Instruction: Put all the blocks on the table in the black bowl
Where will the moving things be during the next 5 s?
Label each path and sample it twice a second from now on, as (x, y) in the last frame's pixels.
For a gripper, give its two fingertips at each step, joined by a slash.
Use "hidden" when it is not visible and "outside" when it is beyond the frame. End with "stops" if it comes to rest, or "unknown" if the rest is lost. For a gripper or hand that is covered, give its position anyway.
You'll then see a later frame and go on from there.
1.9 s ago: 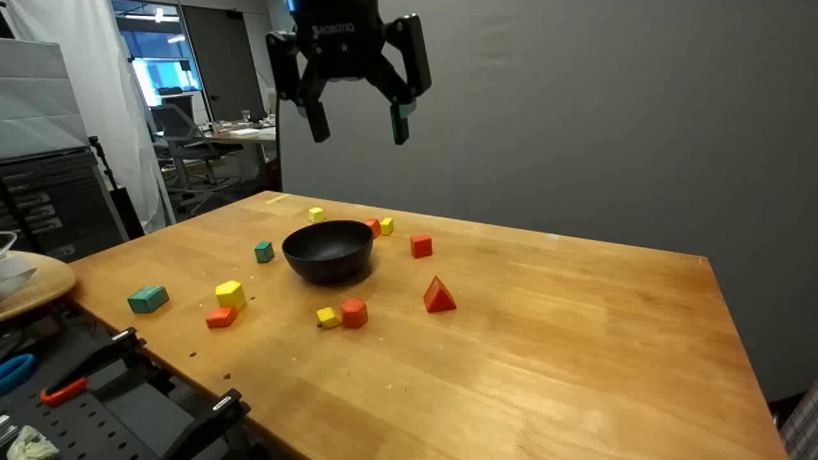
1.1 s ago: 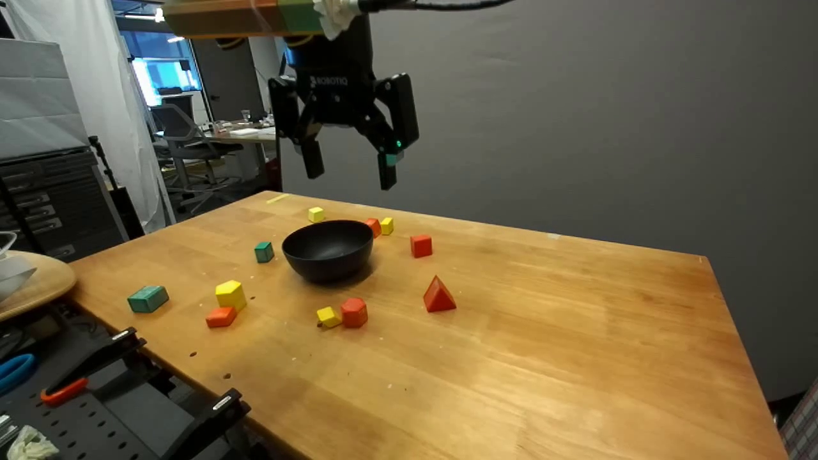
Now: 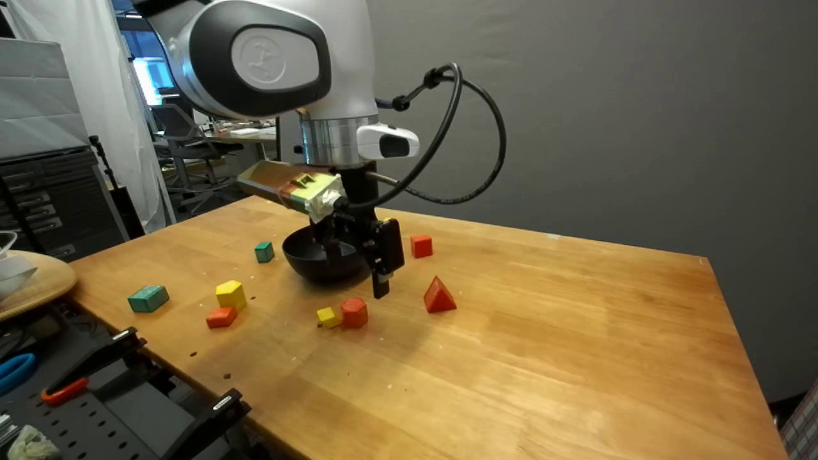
red hexagonal block: (354, 313) (354, 313) (357, 314) (358, 303) (343, 209) (305, 192) (323, 220) (349, 249) stops
gripper: (382, 295)/(338, 275) (375, 301)/(337, 279) (365, 325)/(344, 311) (364, 321)/(345, 311) (363, 215)/(339, 218) (307, 182)/(286, 185) (321, 229)/(297, 232) (349, 209)/(302, 215) (370, 227)/(310, 232) (337, 285)/(274, 278) (325, 312)/(267, 302)

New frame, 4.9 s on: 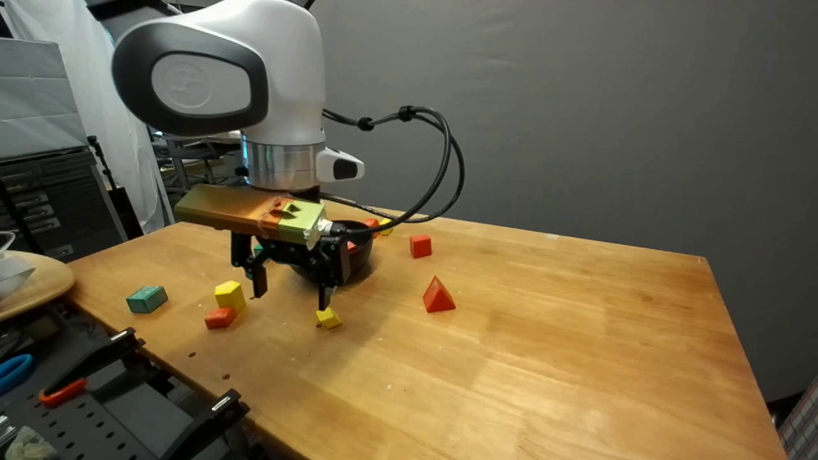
small yellow block: (329, 317) (329, 317) (330, 320) (331, 321) (331, 321) (331, 321) (330, 321) (330, 315) (328, 256) (327, 245) (326, 257)
gripper: (325, 306)/(265, 295) (345, 319)/(293, 311) (366, 323)/(336, 318) (363, 314)/(360, 313) (365, 296)/(337, 291) (364, 315)/(317, 306) (344, 333)/(303, 325) (344, 324)/(330, 322) (344, 263)/(333, 264) (322, 233)/(312, 235) (355, 219)/(325, 223)

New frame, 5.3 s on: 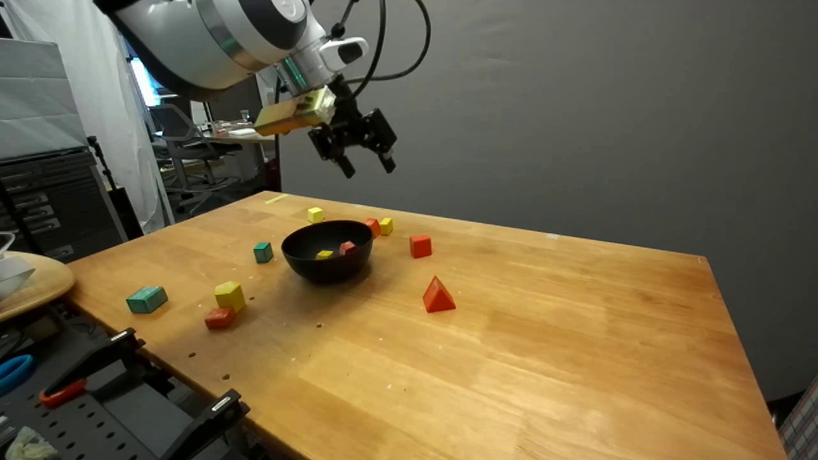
red cube: (421, 247) (421, 247) (421, 247) (421, 247) (421, 242) (421, 211) (358, 182) (327, 212) (318, 233) (313, 250) (312, 253)
gripper: (391, 171)/(354, 176) (398, 180)/(361, 185) (418, 208)/(385, 207) (441, 229)/(410, 224) (431, 253)/(413, 248) (431, 213)/(420, 213) (370, 178)/(359, 178) (326, 213)/(314, 210) (347, 221)/(320, 214) (401, 252)/(377, 235) (413, 292)/(401, 262)

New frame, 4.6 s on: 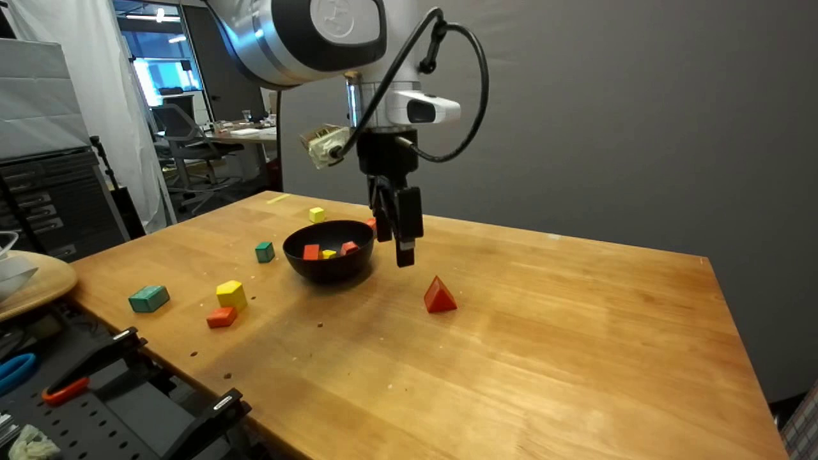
red triangular block: (438, 296) (437, 295) (436, 295) (427, 266) (400, 181) (344, 197) (344, 218) (349, 239) (351, 249) stops
gripper: (407, 264)/(385, 242) (415, 295)/(405, 266) (439, 306)/(432, 280) (443, 287)/(438, 274) (410, 187)/(399, 182) (350, 201)/(340, 195) (367, 231)/(350, 225) (377, 186)/(344, 185) (346, 165)/(309, 163) (349, 186)/(314, 183) (324, 206)/(291, 201)

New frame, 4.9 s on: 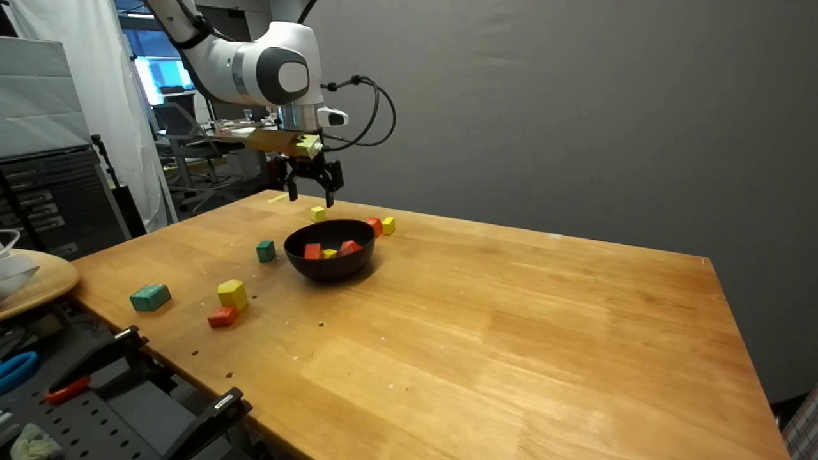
pale yellow cube: (316, 215) (316, 215) (316, 215) (320, 216) (320, 216) (320, 216) (320, 216) (320, 216) (320, 216) (321, 213) (328, 200)
gripper: (329, 207)/(295, 201) (327, 203)/(299, 198) (333, 220)/(313, 215) (330, 208)/(324, 206) (339, 188)/(333, 186) (325, 210)/(307, 202) (321, 216)/(300, 206) (318, 226)/(307, 220) (321, 219)/(308, 212) (323, 218)/(305, 208) (323, 216)/(314, 212)

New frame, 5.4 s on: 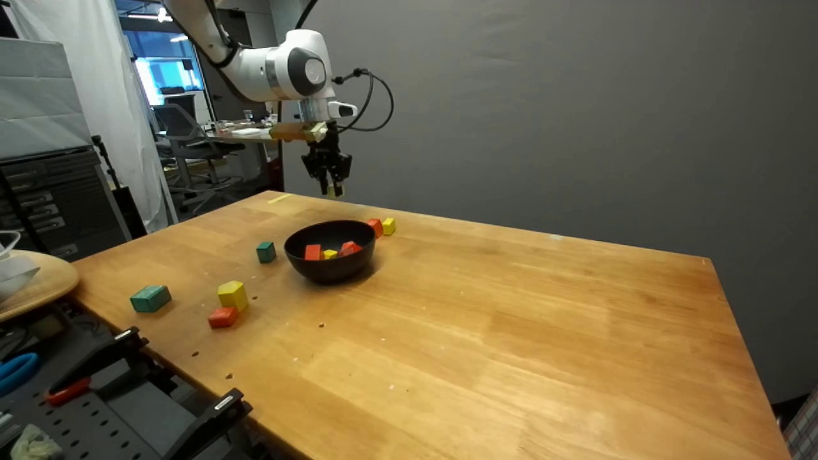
pale yellow cube: (334, 189) (340, 195) (330, 256) stops
gripper: (338, 195)/(327, 194) (346, 198)/(333, 198) (340, 233)/(322, 231) (361, 207)/(326, 201) (355, 194)/(316, 195) (365, 210)/(328, 211) (374, 221)/(339, 220) (377, 222)/(345, 218) (377, 232)/(346, 227) (366, 239)/(351, 236) (362, 228)/(360, 227)

